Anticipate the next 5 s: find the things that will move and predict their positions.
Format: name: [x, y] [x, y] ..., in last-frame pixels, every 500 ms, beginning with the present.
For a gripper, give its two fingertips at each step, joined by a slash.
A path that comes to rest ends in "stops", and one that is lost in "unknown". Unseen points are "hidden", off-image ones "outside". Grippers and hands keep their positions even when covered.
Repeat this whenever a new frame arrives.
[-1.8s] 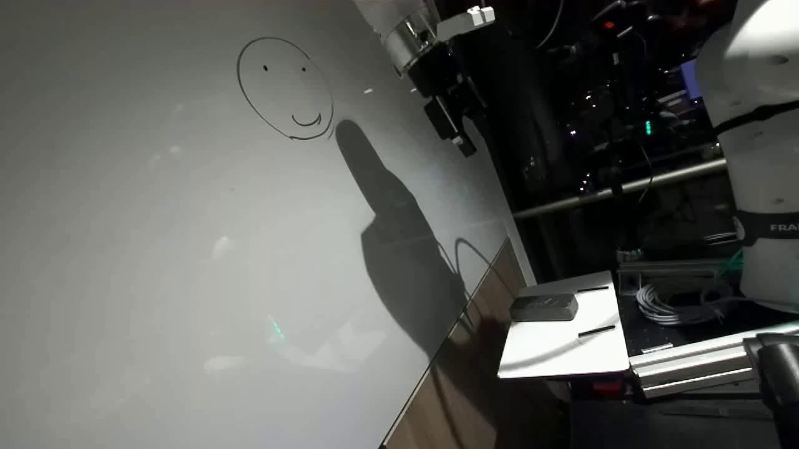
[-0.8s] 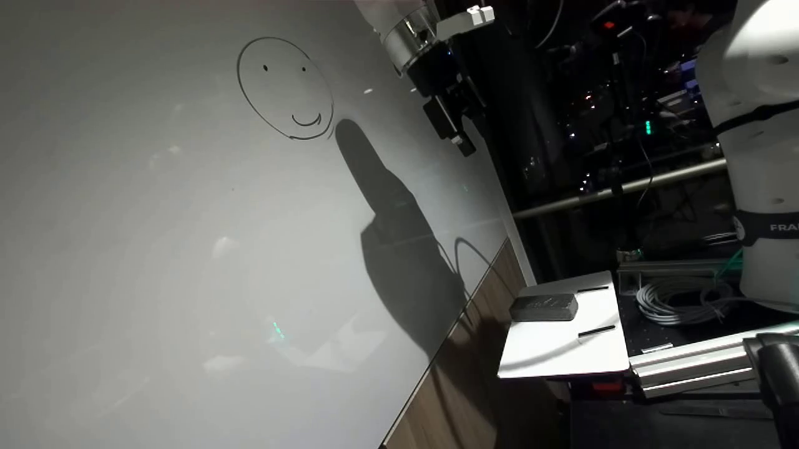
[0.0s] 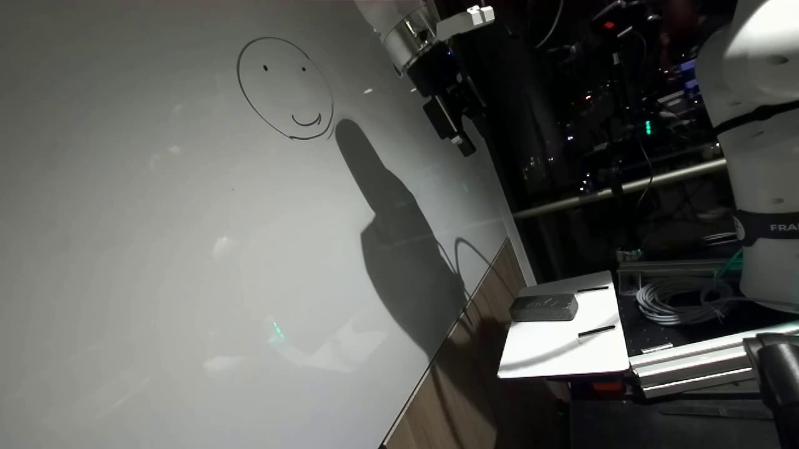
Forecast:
gripper: [485, 133]/[471, 151] [485, 133]/[471, 151] [485, 138]/[471, 156] [490, 166]/[477, 186] [499, 205]/[485, 226] [509, 235]/[493, 258] [526, 249]/[511, 272] [540, 263]/[526, 288] [546, 277]/[534, 303] [546, 285]/[535, 312] [543, 292]/[537, 307]

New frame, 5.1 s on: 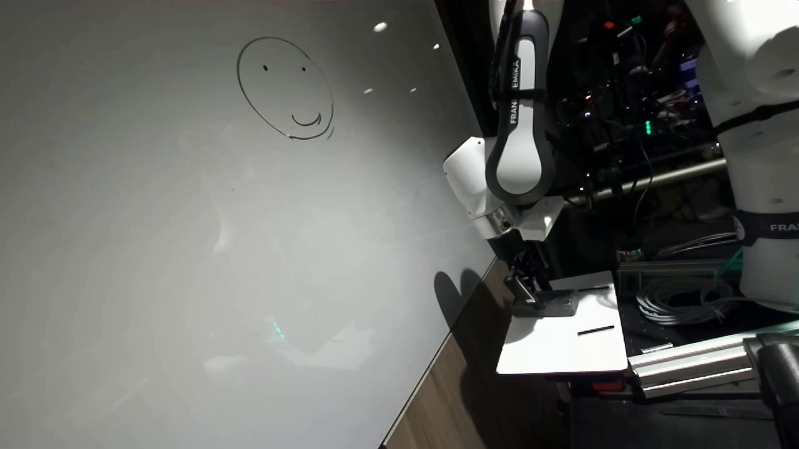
dark grey whiteboard eraser: [544, 304] [547, 303] [517, 271] [486, 238] [438, 203] [386, 168] [341, 141] [340, 158] [335, 152] [322, 132] [312, 121]
gripper: [544, 290]/[537, 306] [548, 292]/[542, 307] [540, 282]/[534, 297] [492, 233]/[484, 243] [441, 169]/[429, 175] [388, 137]/[371, 139] [354, 137]/[335, 139] [354, 152]/[336, 158] [351, 149]/[333, 155] [339, 126]/[320, 130] [328, 115]/[308, 118]

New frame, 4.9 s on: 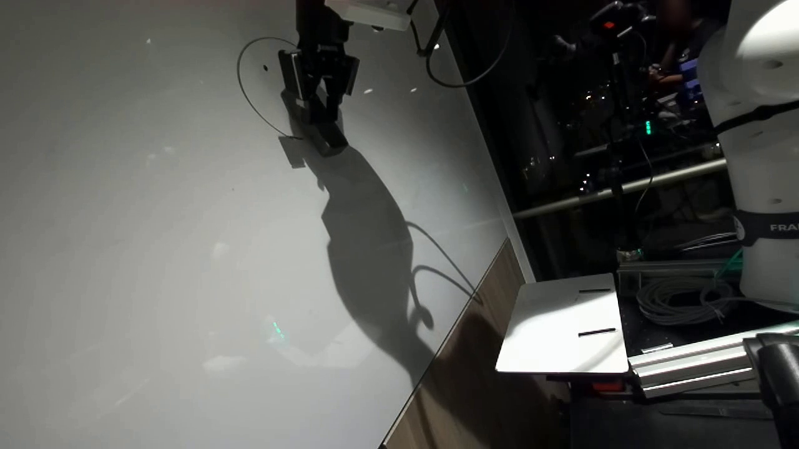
dark grey whiteboard eraser: [315, 122] [305, 118] [268, 92] [256, 90] [261, 106] [267, 121] [295, 135] [324, 148] [329, 135] [334, 122] [331, 99]
gripper: [331, 117]/[311, 121] [324, 114]/[303, 117] [294, 87]/[270, 87] [272, 90]/[244, 89] [274, 108]/[248, 110] [289, 117]/[266, 122] [327, 141]/[308, 150] [342, 148]/[325, 158] [348, 143]/[332, 153] [355, 125]/[340, 134] [345, 83]/[328, 91]

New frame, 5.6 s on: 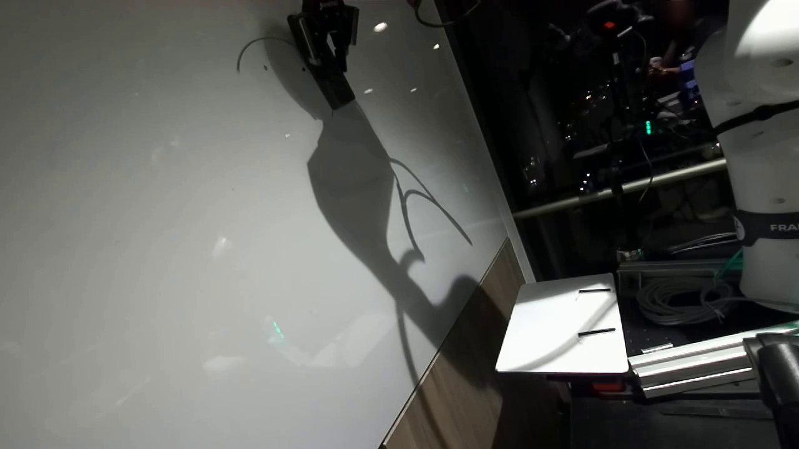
dark grey whiteboard eraser: [322, 66] [313, 64] [307, 63] [314, 71] [318, 76] [318, 77] [318, 77] [322, 81] stops
gripper: [341, 70]/[324, 77] [329, 66]/[311, 73] [326, 68]/[308, 74] [335, 78]/[318, 85] [337, 81]/[321, 88] [338, 81]/[321, 89] [338, 81]/[321, 89] [341, 85]/[324, 93] stops

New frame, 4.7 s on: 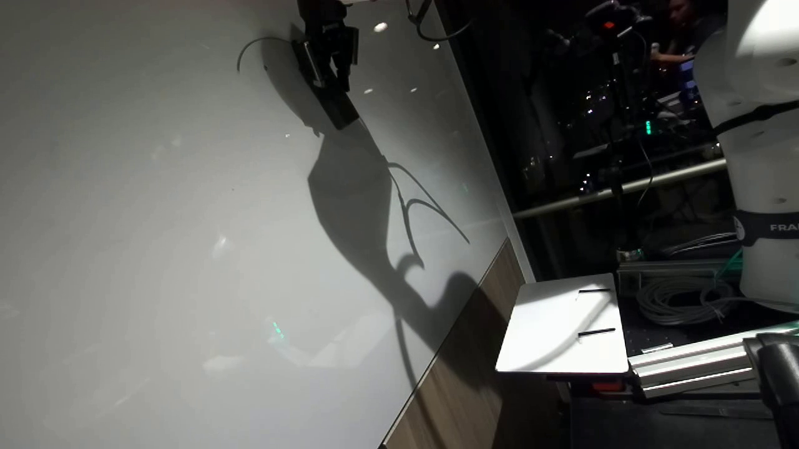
dark grey whiteboard eraser: [326, 85] [327, 86] [339, 98] [345, 104] [344, 102] [344, 103] [395, 59] [388, 37] [337, 38] [285, 40] [247, 42]
gripper: [344, 89]/[328, 97] [344, 89]/[328, 98] [357, 102]/[343, 111] [363, 106]/[349, 116] [361, 103]/[347, 113] [360, 105]/[346, 114] [405, 64]/[393, 71] outside [373, 16]/[356, 18] [311, 41]/[290, 45] [272, 43]/[250, 47]

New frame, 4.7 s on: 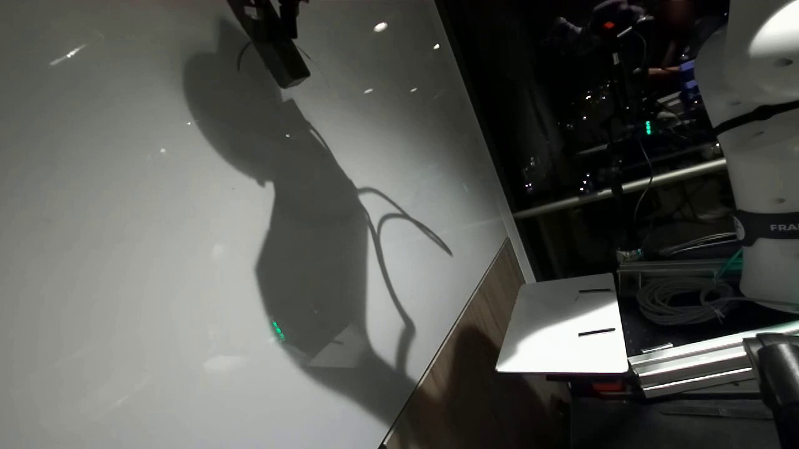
dark grey whiteboard eraser: [268, 37] [237, 44] [245, 54] [251, 51] [283, 56] [317, 62] [337, 72] [335, 69] [295, 11] [264, 21] [233, 31]
gripper: [294, 38]/[273, 42] [266, 48]/[243, 52] [271, 58]/[250, 64] [274, 55]/[254, 62] [300, 47]/[281, 54] [326, 55]/[309, 64] [375, 85]/[361, 94] [356, 75]/[339, 81] [317, 2]/outside [284, 19]/[259, 19] [254, 30]/[229, 34]

